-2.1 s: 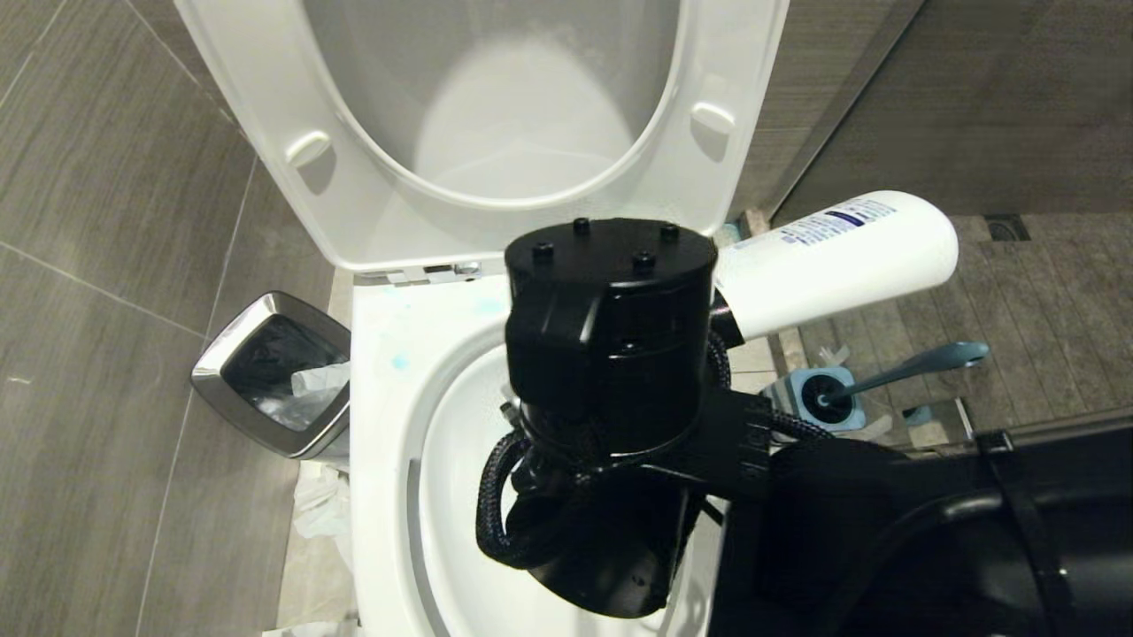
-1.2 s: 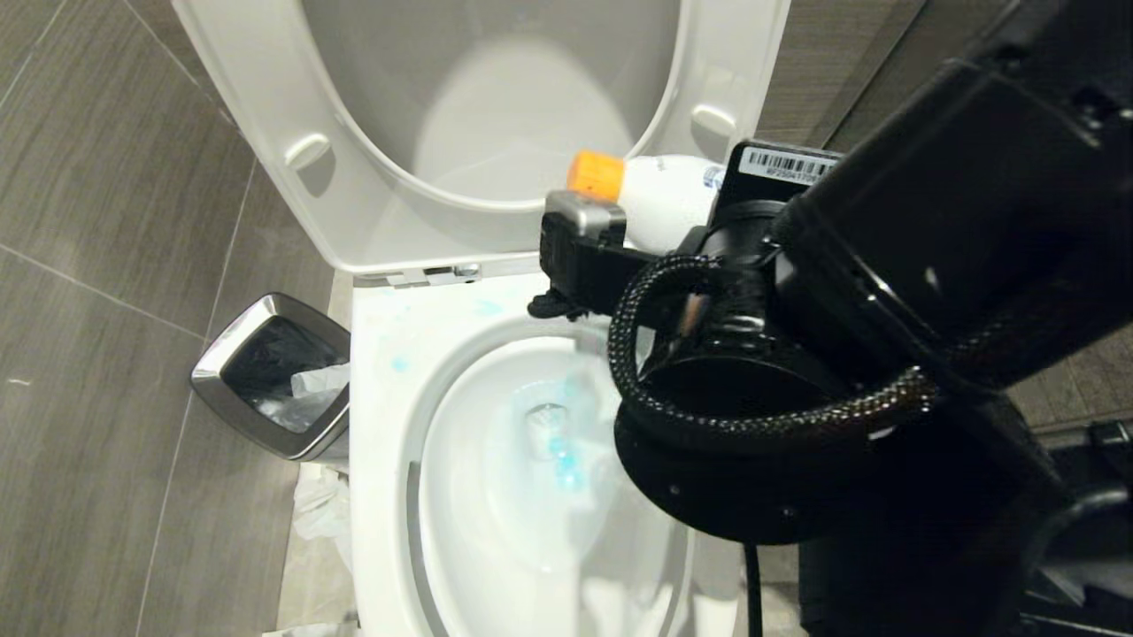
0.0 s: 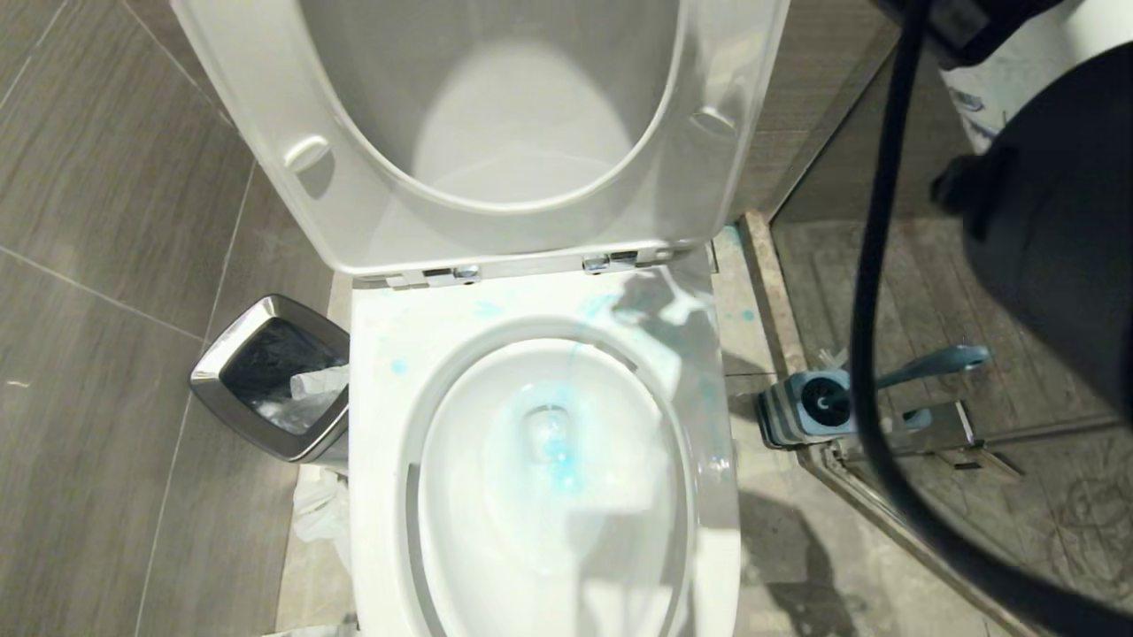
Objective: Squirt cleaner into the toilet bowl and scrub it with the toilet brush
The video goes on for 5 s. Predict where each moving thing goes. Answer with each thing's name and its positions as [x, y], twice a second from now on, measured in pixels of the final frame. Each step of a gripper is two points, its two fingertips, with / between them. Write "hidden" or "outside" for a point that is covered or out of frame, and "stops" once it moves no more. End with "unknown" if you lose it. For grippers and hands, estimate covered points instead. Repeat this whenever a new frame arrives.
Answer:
white cleaner bottle with orange cap: [1055, 44] [1115, 44] hidden hidden [996, 10] [942, 16] [951, 39] [948, 78] [946, 117] [899, 157] [845, 198]
robot's right gripper: outside outside outside outside outside outside outside outside [944, 83]/[999, 76] [917, 119]/[968, 114] [836, 183]/[877, 176]

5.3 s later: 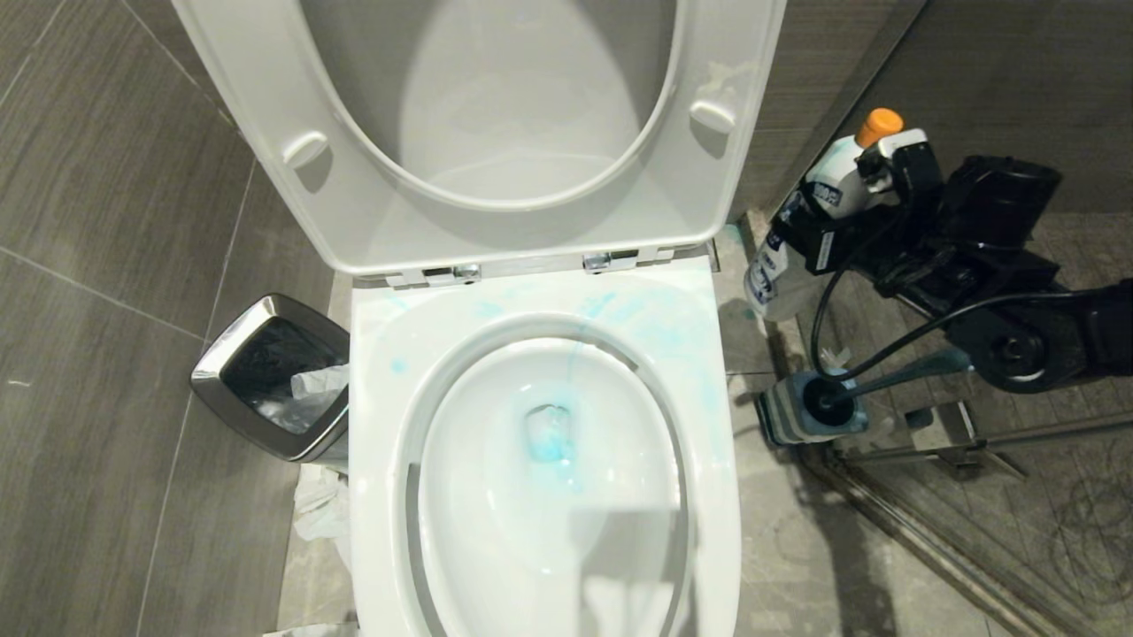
white cleaner bottle with orange cap: [816, 219] [782, 250] [748, 280] [721, 305] [714, 314] [712, 320] stops
robot's right gripper: [798, 211]/[834, 203] [750, 238]/[780, 231] [721, 260]/[748, 253] [693, 287]/[718, 280] [688, 308]/[712, 300] [687, 312]/[711, 305] [677, 327]/[719, 313] [689, 364]/[743, 346] [736, 355]/[809, 333] [785, 339]/[851, 322] [840, 421]/[841, 421]

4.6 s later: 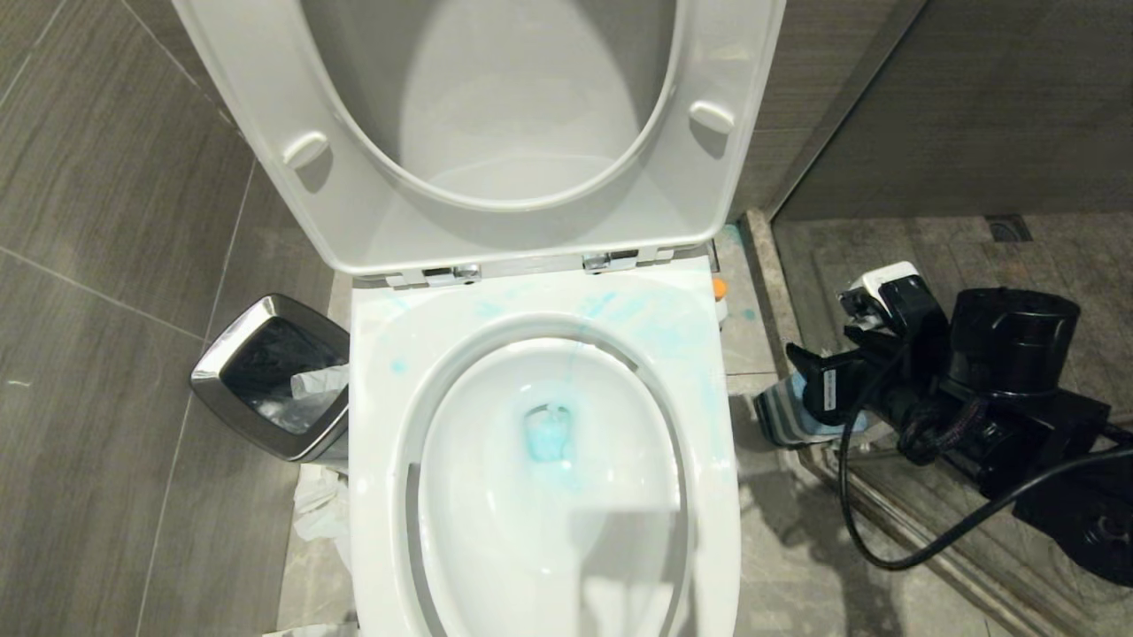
blue toilet brush with black bristles: [878, 382] [878, 382] [878, 382] [878, 382] [878, 382] [878, 382] [878, 382] [877, 375] [866, 369] [858, 362] [887, 359]
robot's right gripper: [793, 348]/[848, 333] [846, 441]/[848, 441] [968, 542]/[970, 543] [1005, 504]/[1038, 506] [950, 473]/[1036, 477] [890, 430]/[982, 426] [857, 395]/[947, 383] [850, 355]/[928, 341] [871, 341]/[890, 337] [869, 342]/[886, 338] [897, 329]/[916, 325]

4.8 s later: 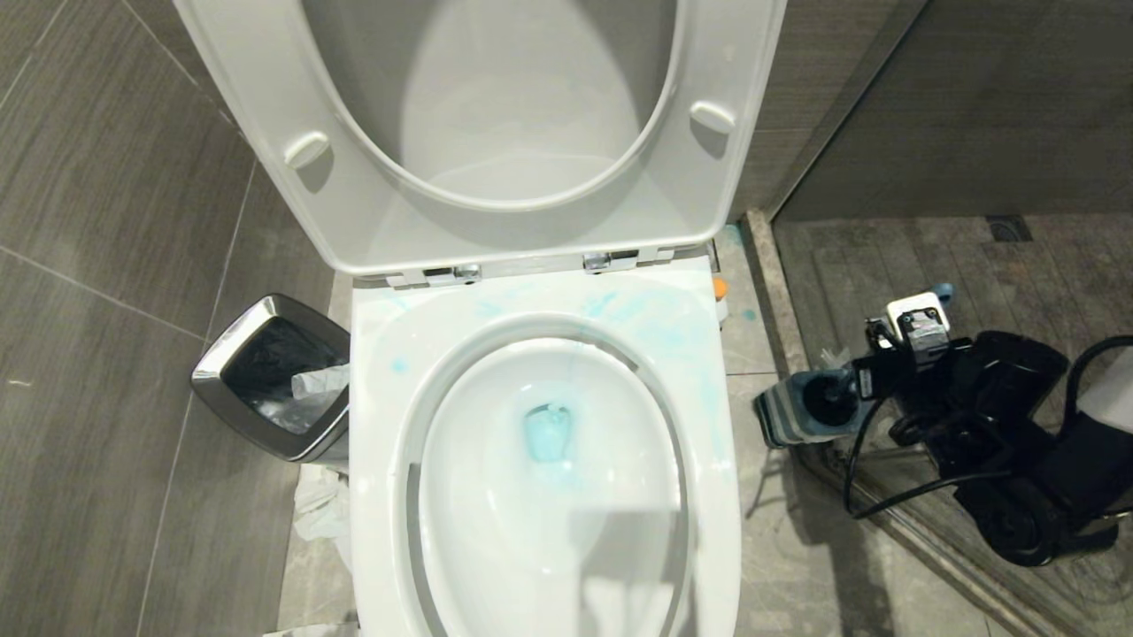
white cleaner bottle with orange cap: [710, 324] [710, 324] [710, 324] [710, 324] [710, 324] [709, 325] [708, 329] [706, 331] hidden [699, 350] [699, 350]
blue toilet brush with black bristles: [869, 356] [915, 361] [970, 336] [940, 280] [915, 232] [912, 228] [885, 215] [836, 205] [771, 192] [734, 224] [689, 261]
robot's right gripper: [881, 334]/[899, 330] [921, 340]/[941, 335] [970, 303]/[990, 298] [947, 249]/[966, 246] [921, 188]/[939, 187] [986, 130]/[1005, 129] [998, 112]/[1022, 109] [865, 62]/[891, 59] [799, 106]/[821, 105] [733, 131]/[751, 130] [641, 183]/[659, 181]

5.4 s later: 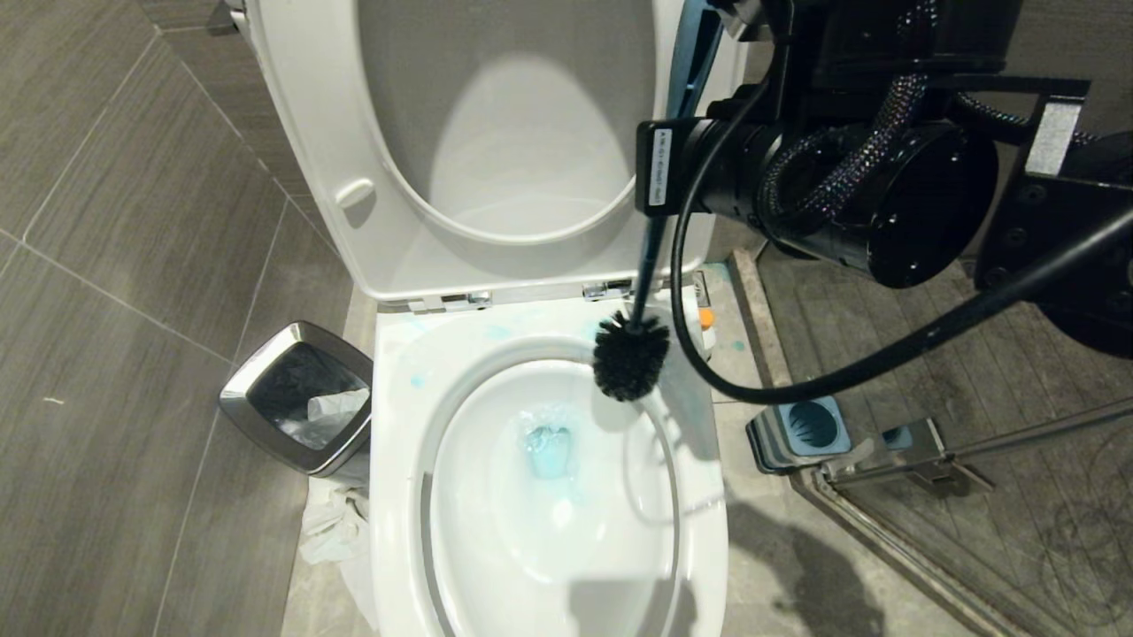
blue toilet brush with black bristles: [659, 218] [675, 217] [691, 216] [629, 227] [550, 275] [526, 347] [533, 402] [539, 411] [540, 408] [540, 411] [539, 387]
robot's right gripper: [656, 143]/[674, 141] [719, 119]/[736, 116] [708, 123]/[725, 121] [619, 158]/[637, 154] [523, 214]/[541, 209] [496, 306]/[512, 299] [523, 365]/[537, 359] [536, 379]/[549, 374] [540, 361]/[552, 355] [534, 395]/[546, 389] [541, 424]/[543, 423]

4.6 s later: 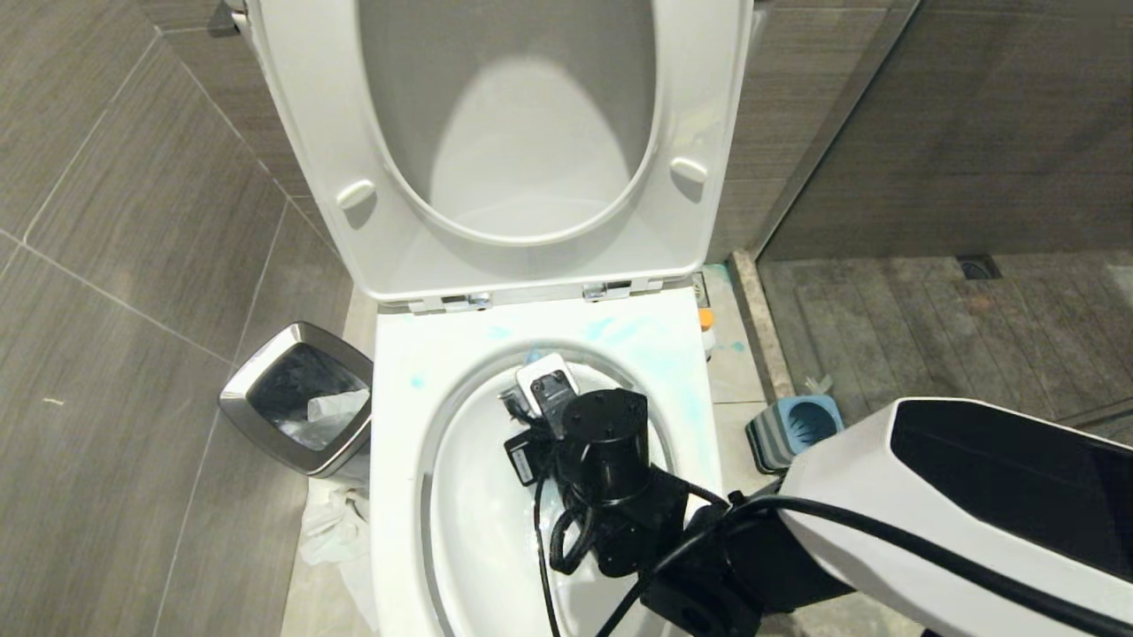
blue toilet brush with black bristles: [540, 412] [538, 381] stops
robot's right gripper: [534, 406]/[546, 400] [537, 420]/[539, 420] [544, 409]/[545, 408] [558, 378]/[560, 377] [533, 365]/[588, 348] [522, 354]/[588, 341] [541, 352]/[589, 342] [520, 353]/[595, 337] [530, 345]/[610, 328] [511, 325]/[592, 303] [495, 314]/[572, 292]

